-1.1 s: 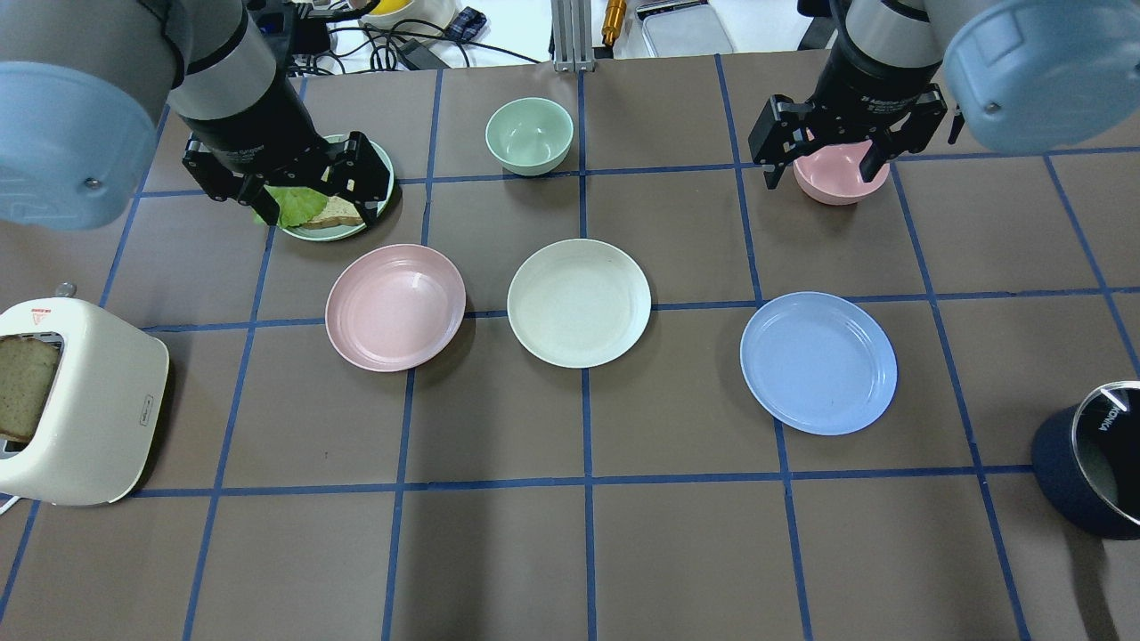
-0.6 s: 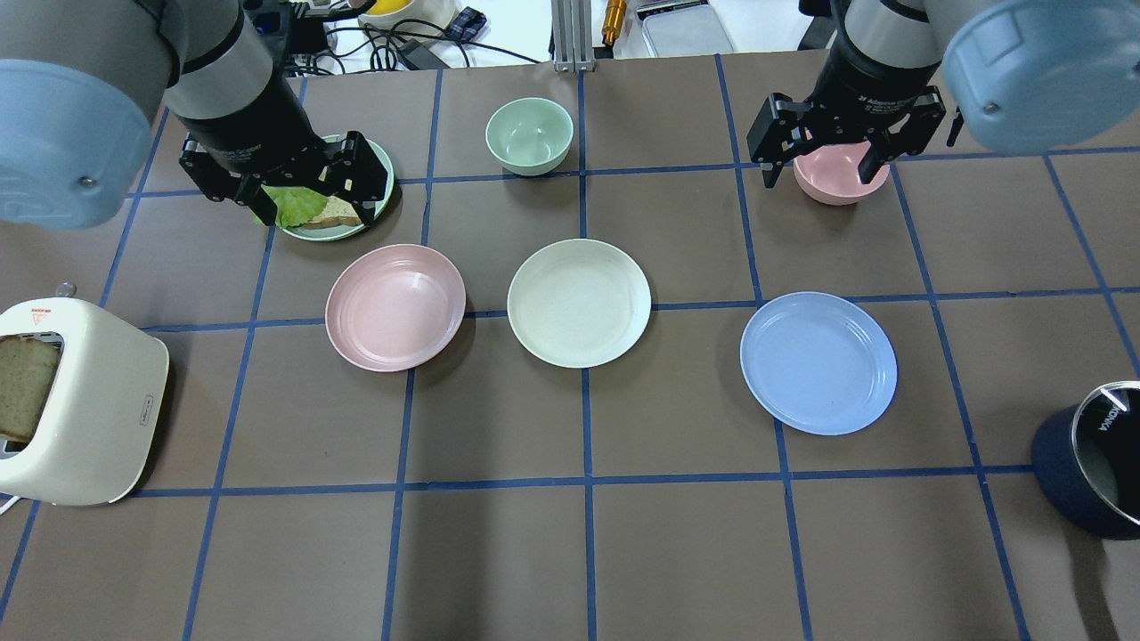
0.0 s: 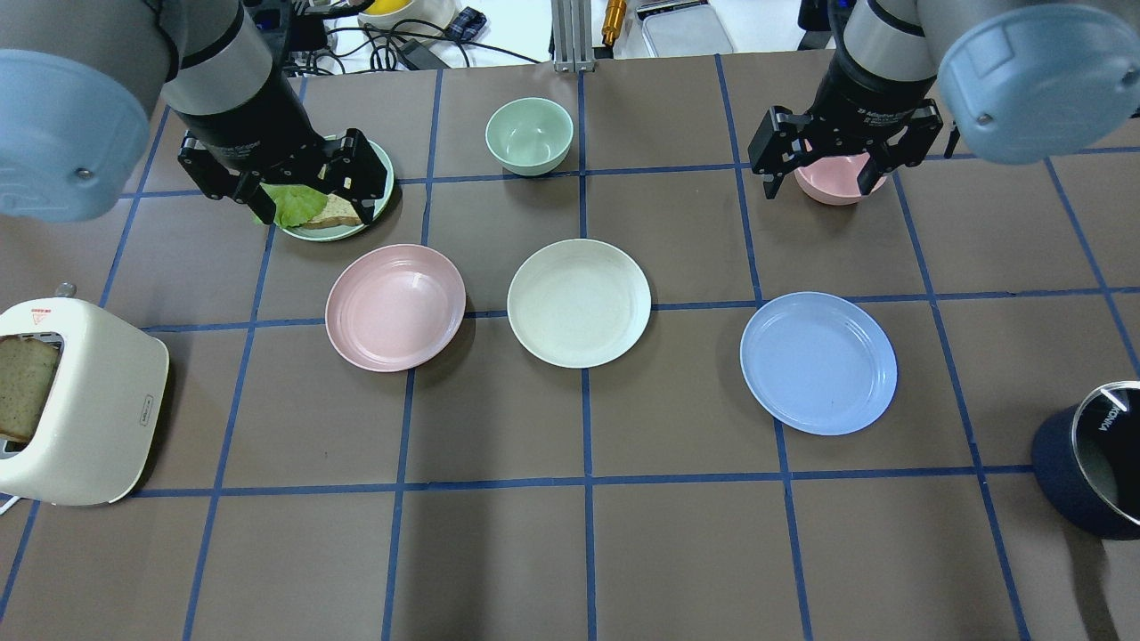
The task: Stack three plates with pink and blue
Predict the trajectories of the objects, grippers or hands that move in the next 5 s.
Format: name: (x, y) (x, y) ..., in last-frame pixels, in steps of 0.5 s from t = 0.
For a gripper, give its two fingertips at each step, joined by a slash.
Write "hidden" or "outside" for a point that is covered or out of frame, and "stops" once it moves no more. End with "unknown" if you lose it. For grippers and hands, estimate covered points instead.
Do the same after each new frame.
pink plate: (395, 308) (395, 308) (395, 308) (395, 308) (395, 308) (396, 308) (396, 307) (397, 307) (425, 305) (481, 304) (537, 302)
blue plate: (818, 363) (818, 363) (818, 363) (818, 363) (818, 363) (817, 361) (817, 353) (816, 346) (822, 328) (834, 300) (846, 272)
robot's left gripper: (277, 217)/(367, 217) (276, 216)/(366, 215) (275, 213)/(365, 213) (284, 218)/(372, 218) (341, 277)/(417, 273) (399, 302)/(464, 300) (430, 310)/(489, 312) (458, 311)/(469, 312) (470, 291)/(473, 291) (550, 264)/(553, 263) (619, 280)/(622, 279)
robot's right gripper: (775, 187)/(859, 186) (790, 216)/(871, 216) (840, 228)/(920, 230) (880, 294)/(952, 299) (869, 345)/(936, 351) (861, 359)/(926, 365) (865, 362)/(898, 365) (882, 356)/(886, 357) (901, 321)/(905, 322) (933, 268)/(936, 269) (941, 249)/(945, 249)

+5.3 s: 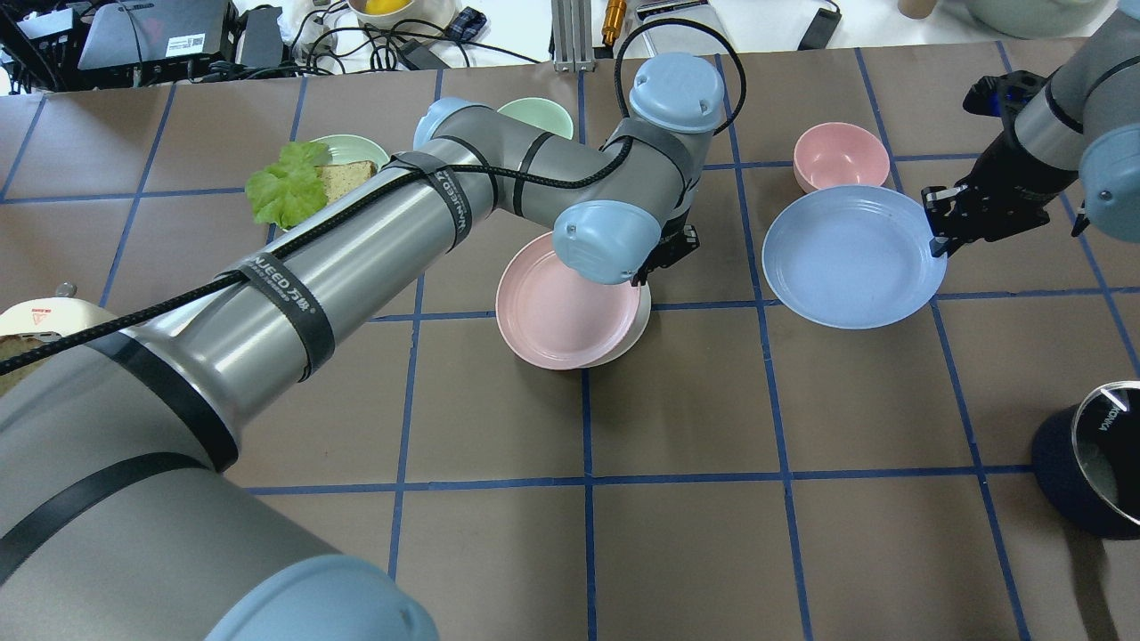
blue plate: (853, 256) (833, 259) (812, 261) (743, 263) (644, 268) (599, 281) (584, 295) stops
robot's left gripper: (632, 279)/(635, 278) (639, 275)/(642, 274) (599, 259)/(644, 253) (463, 218)/(540, 221) (366, 199)/(453, 197) (338, 201)/(424, 197) (324, 198)/(410, 192) (320, 199)/(407, 193) (310, 196)/(397, 194) stops
robot's right gripper: (938, 252)/(942, 252) (938, 253)/(941, 254) (917, 259)/(920, 260) (832, 262)/(836, 263) (718, 269)/(722, 270) (672, 282)/(675, 283) (652, 285)/(669, 290) (698, 192)/(760, 207) (805, 146)/(888, 149) (796, 174)/(889, 171) (804, 178)/(898, 171)

